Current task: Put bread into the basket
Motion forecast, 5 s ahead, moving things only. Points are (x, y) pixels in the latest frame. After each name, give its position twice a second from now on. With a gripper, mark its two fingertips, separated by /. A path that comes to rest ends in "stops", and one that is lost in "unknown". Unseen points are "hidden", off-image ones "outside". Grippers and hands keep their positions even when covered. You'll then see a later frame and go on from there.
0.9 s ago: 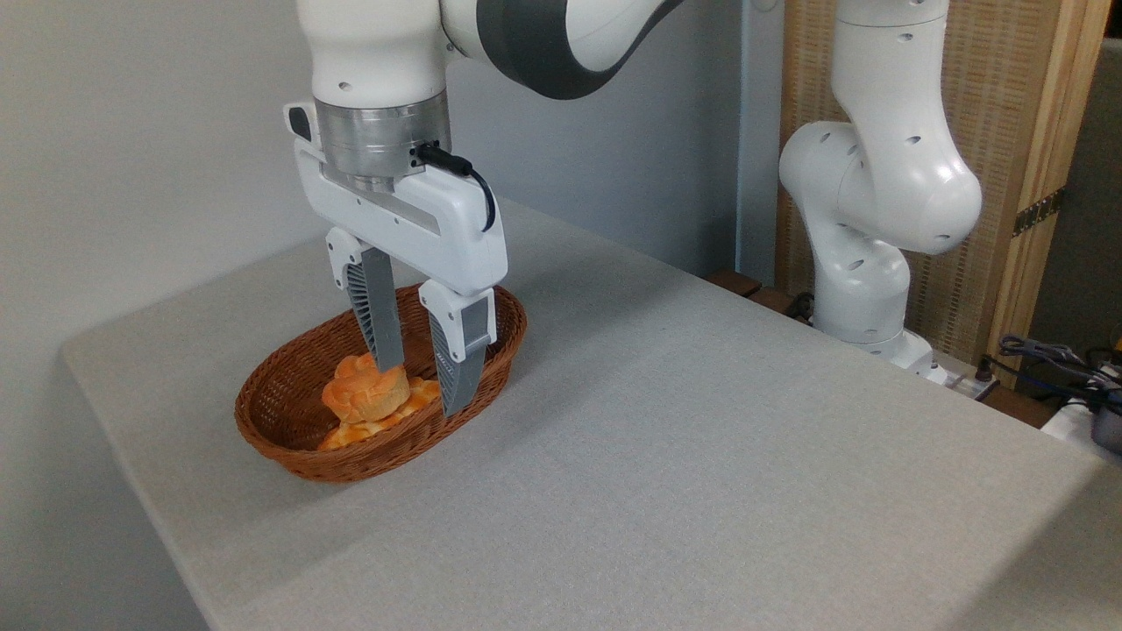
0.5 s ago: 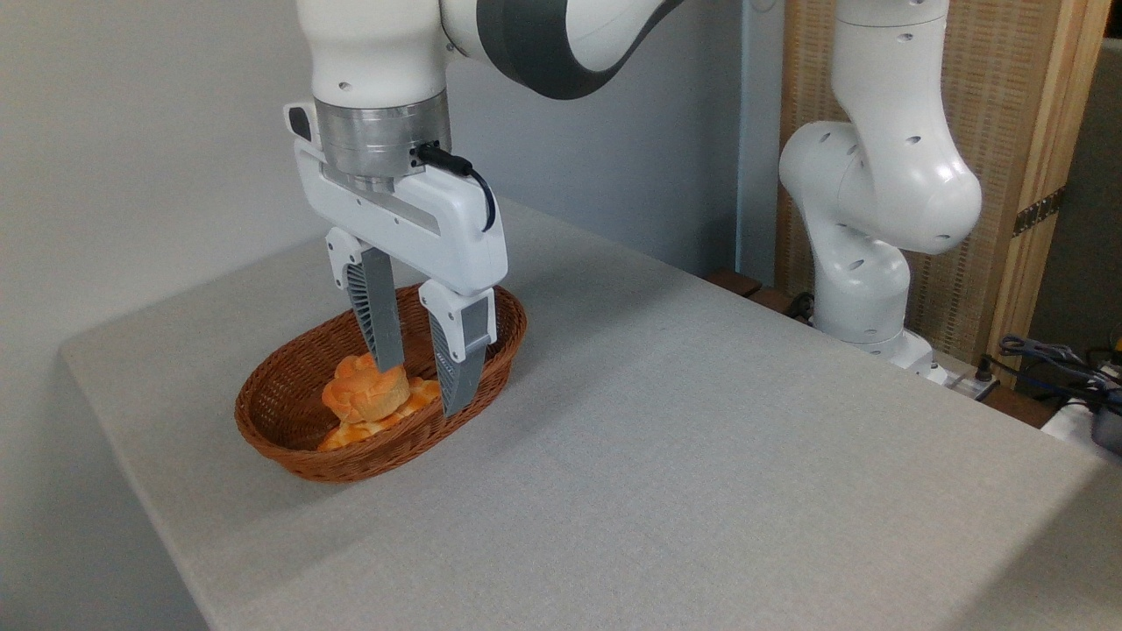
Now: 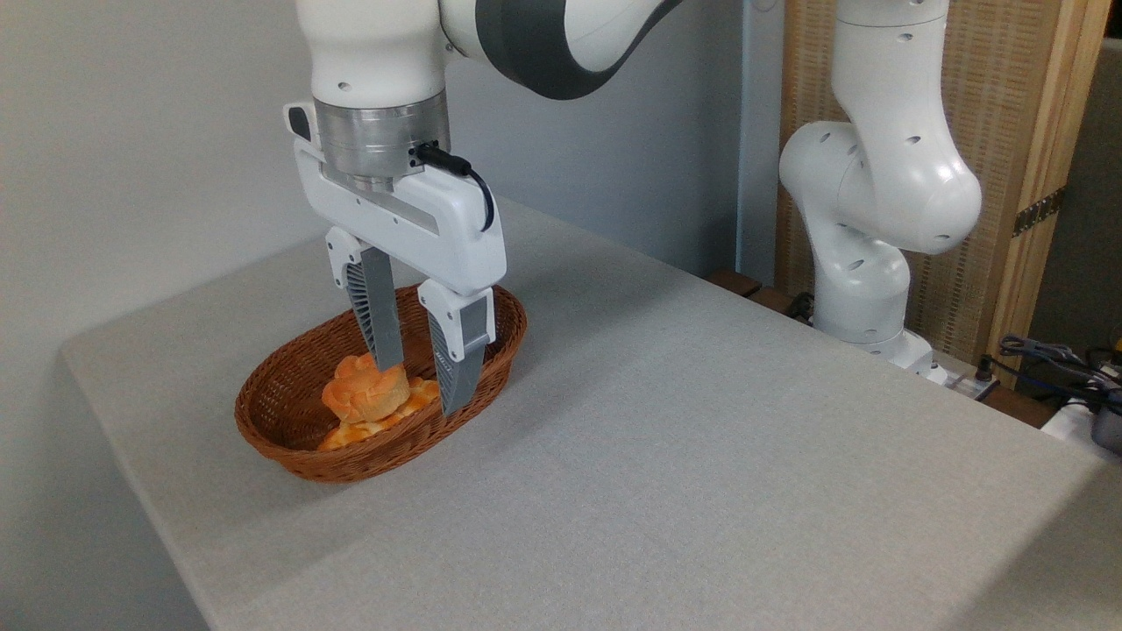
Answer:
round orange bread bun: (366, 387) (366, 387) (366, 387) (366, 390) (366, 389) (371, 374) (447, 434) (504, 482) stops
robot gripper: (389, 370)/(451, 414) (369, 369)/(421, 413) (348, 368)/(392, 412) (343, 377)/(382, 421) (348, 385)/(375, 416) (349, 372)/(378, 397) (416, 426)/(454, 459) (460, 468)/(507, 508) (401, 420)/(450, 466) (360, 392)/(412, 440) (419, 451)/(473, 496)

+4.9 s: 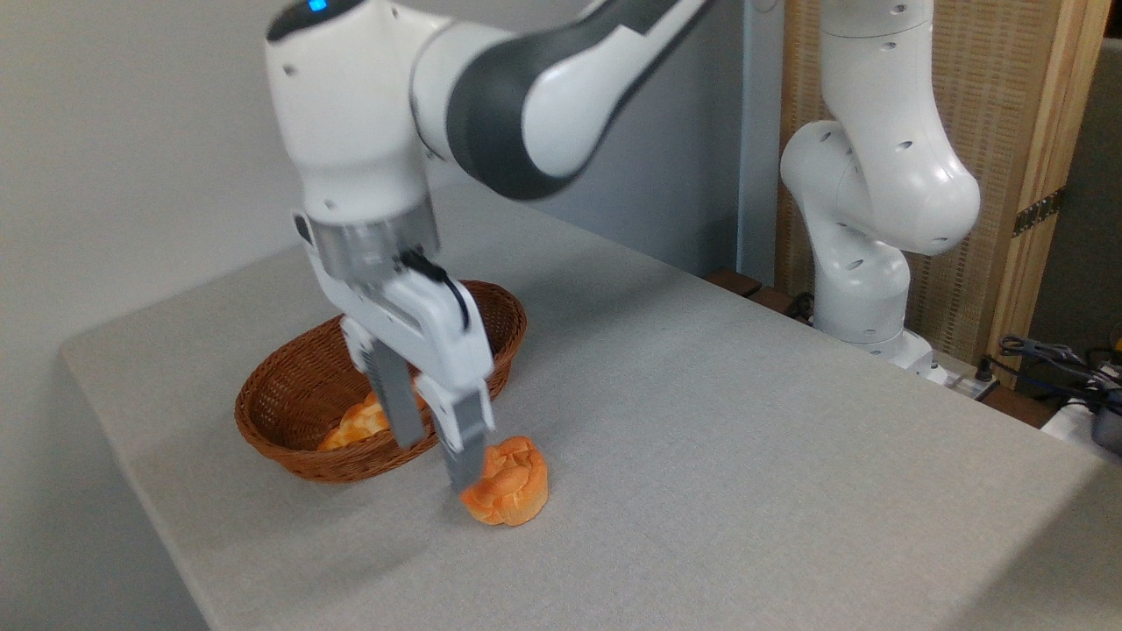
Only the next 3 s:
round orange bread bun: (505, 482) (503, 478) (500, 454) (510, 457) (472, 415) (434, 372) (396, 330)
robot gripper: (409, 443)/(463, 489) (461, 482)/(512, 526) (463, 464)/(510, 510) (480, 470)/(505, 493) (444, 418)/(470, 446) (407, 367)/(436, 400) (370, 315)/(401, 354)

